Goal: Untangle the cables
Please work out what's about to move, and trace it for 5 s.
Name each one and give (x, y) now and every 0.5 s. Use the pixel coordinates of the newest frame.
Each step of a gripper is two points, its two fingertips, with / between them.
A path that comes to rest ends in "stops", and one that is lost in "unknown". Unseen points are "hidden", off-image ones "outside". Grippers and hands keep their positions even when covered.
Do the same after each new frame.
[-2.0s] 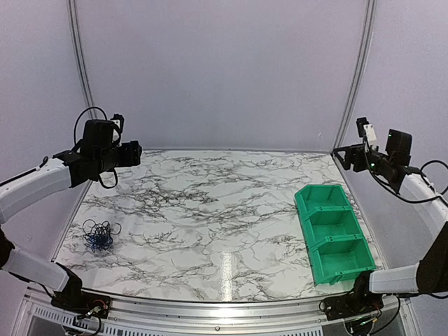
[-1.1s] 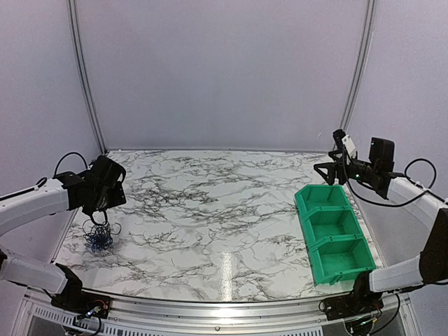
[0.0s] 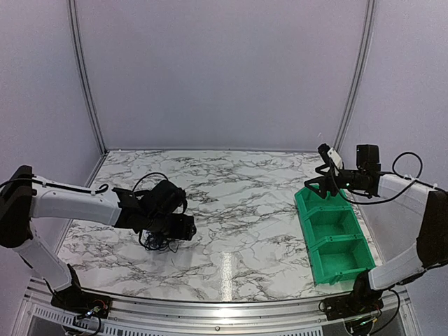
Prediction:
tangled blue and black cable bundle: (159, 237) (169, 234) (169, 234) (168, 234) (167, 234) (167, 234) (174, 235) (189, 240) (197, 242) (202, 242) (203, 242)
thin black cable: (159, 237) (170, 234) (170, 234) (170, 234) (169, 234) (169, 234) (176, 234) (190, 237) (199, 239) (204, 238) (205, 239)
thin black cable: (159, 237) (169, 234) (169, 234) (168, 234) (167, 234) (167, 234) (174, 235) (189, 240) (197, 242) (202, 242) (203, 242)
thin black cable: (159, 237) (169, 234) (169, 234) (168, 234) (167, 234) (167, 234) (174, 235) (189, 240) (197, 242) (202, 242) (203, 242)
robot's left gripper: (174, 229)/(195, 231) (150, 182)/(178, 190) (151, 175)/(177, 179) (111, 179)/(139, 178) (110, 172)/(138, 173) (112, 173)/(140, 174) (117, 174)/(143, 176) (150, 190)/(166, 193) (172, 223)/(187, 229) (187, 223)/(197, 226) (180, 221)/(193, 225)
robot's right gripper: (305, 184)/(316, 170) (285, 183)/(291, 169) (220, 206)/(219, 197) (190, 215)/(189, 203) (183, 233)/(181, 225) (182, 228)/(180, 219) (184, 221)/(184, 221) (203, 216)/(203, 216) (213, 222)/(213, 222) stops

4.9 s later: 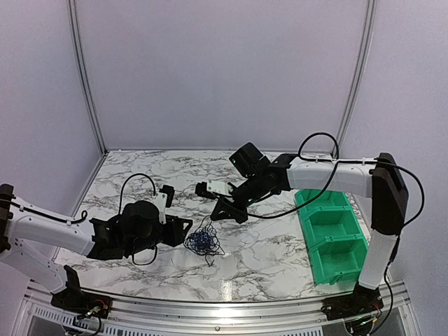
tangled blue and black cable bundle: (203, 242) (204, 242) (212, 242) (212, 244) (210, 247) (211, 246) (207, 250) stops
thin black cable: (204, 239) (206, 239) (204, 226) (208, 197) (227, 171) (240, 159) (272, 131) (289, 135) (283, 136) (284, 137) (294, 139)
thin black cable: (203, 242) (204, 242) (213, 242) (213, 245) (211, 248) (212, 248) (208, 250) stops
thin black cable: (203, 242) (204, 242) (213, 242) (213, 245) (211, 248) (212, 248) (209, 251) stops
robot's left gripper: (178, 220)/(192, 223) (186, 231)/(199, 236) (197, 228)/(200, 229) (199, 230)/(201, 230) (201, 227)/(201, 227) (204, 223)/(204, 223) (193, 233)/(194, 234) (184, 235)/(189, 236) (191, 178)/(211, 183) (176, 152)/(207, 158) (165, 159)/(196, 165)
robot's right gripper: (212, 218)/(212, 218) (212, 218)/(212, 218) (207, 200)/(207, 200) (223, 140)/(223, 140) (267, 95)/(267, 95) (288, 88)/(288, 88) (327, 55)/(327, 55) (328, 58)/(328, 58) (308, 86)/(308, 86) (302, 98)/(302, 98) (322, 99)/(322, 99)

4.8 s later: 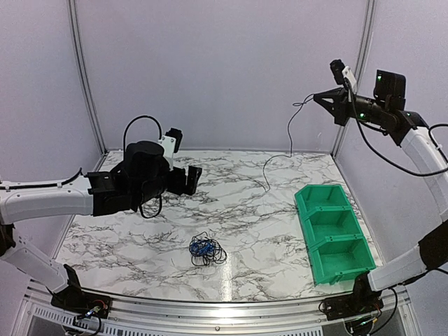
thin black cable: (288, 139) (306, 139) (324, 139) (329, 146) (327, 168) (321, 188) (318, 198) stops
robot's left gripper: (171, 163)/(201, 171) (158, 157)/(190, 164) (162, 155)/(193, 164) (166, 156)/(196, 167) (167, 157)/(197, 169) (167, 157)/(197, 169) (168, 158)/(197, 170) (169, 159)/(199, 172) (178, 165)/(207, 172) (210, 130)/(228, 110) (227, 119)/(243, 93)
robot's right gripper: (315, 97)/(315, 97) (339, 102)/(339, 102) (346, 105)/(346, 105) (352, 100)/(352, 100) (348, 128)/(348, 128) (334, 168)/(334, 168) (329, 190)/(329, 190) (328, 198)/(332, 196) (324, 176)/(330, 173) (314, 173)/(319, 169) (292, 183)/(295, 179)

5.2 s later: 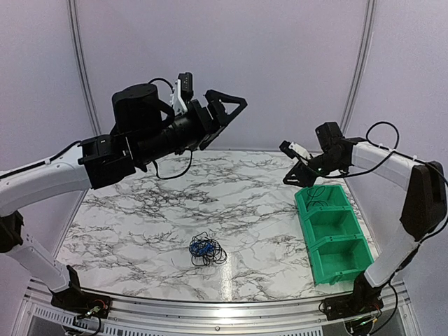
tangled blue and black cable bundle: (206, 250) (207, 251) (208, 254) (210, 257) (211, 258) (210, 258) (210, 258) (214, 250) (227, 231) (225, 233) (228, 229)
thin black cable: (208, 250) (208, 251) (209, 253) (211, 256) (211, 257) (211, 257) (211, 257) (215, 249) (227, 229) (225, 230) (228, 225)
thin black cable: (209, 251) (209, 252) (210, 254) (211, 257) (212, 258) (212, 258) (211, 258) (216, 250) (228, 231) (226, 233) (230, 229)
robot's left gripper: (226, 124)/(245, 103) (132, 175)/(160, 174) (134, 181)/(161, 182) (134, 178)/(161, 178) (135, 179)/(161, 179) (135, 179)/(162, 180) (135, 179)/(162, 180) (142, 183)/(168, 186) (170, 218)/(190, 223) (196, 216)/(214, 219) (210, 210)/(225, 211)
robot's right gripper: (284, 182)/(287, 178) (232, 220)/(232, 215) (206, 255)/(205, 252) (210, 249)/(209, 243) (205, 254)/(204, 243) (203, 253)/(203, 242) (202, 253)/(202, 248) (204, 244)/(204, 243) (222, 218)/(222, 218) (221, 219)/(221, 219) (228, 213)/(228, 213)

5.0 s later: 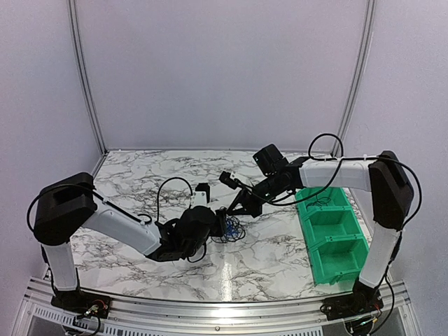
thin black cable: (228, 225) (228, 225) (235, 205) (249, 156) (254, 150) (285, 164) (314, 177) (322, 189) (323, 191) (326, 198) (326, 198)
robot's left gripper: (210, 210)/(225, 211) (210, 212)/(225, 212) (217, 218)/(229, 217) (218, 223)/(230, 222) (215, 211)/(232, 214) (209, 165)/(235, 174) (171, 161)/(195, 166) (169, 155)/(193, 159) stops
robot's right gripper: (228, 213)/(228, 213) (227, 212)/(227, 212) (228, 204)/(228, 203) (242, 116)/(242, 116) (250, 134)/(250, 134) (287, 144)/(287, 144) (324, 150)/(324, 150) (325, 171)/(325, 171) (327, 175)/(327, 175) (327, 193)/(327, 193) (328, 195)/(331, 194)

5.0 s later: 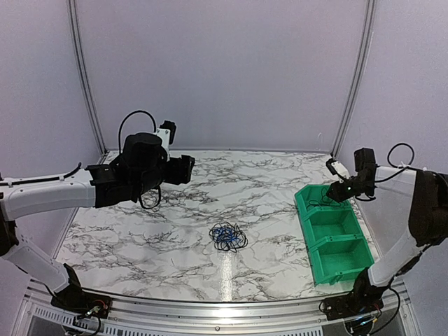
thin black cable: (230, 237) (230, 237) (230, 237) (230, 237) (230, 237) (231, 237) (232, 237) (233, 237) (236, 230) (243, 204) (253, 152)
robot's left gripper: (170, 158)/(194, 161) (172, 160)/(196, 164) (184, 172)/(208, 178) (195, 213)/(216, 217) (204, 223)/(225, 227) (202, 223)/(223, 226) (205, 223)/(226, 225) (211, 227)/(231, 229) (218, 225)/(236, 226) (213, 224)/(228, 224) (211, 224)/(226, 224)
robot's right gripper: (328, 194)/(331, 193) (329, 178)/(334, 175) (275, 192)/(278, 186) (240, 226)/(242, 221) (238, 229)/(240, 224) (235, 230)/(237, 227) (236, 229)/(236, 229) (236, 229)/(236, 229) (240, 219)/(240, 219) (248, 183)/(248, 183) (261, 125)/(261, 125)

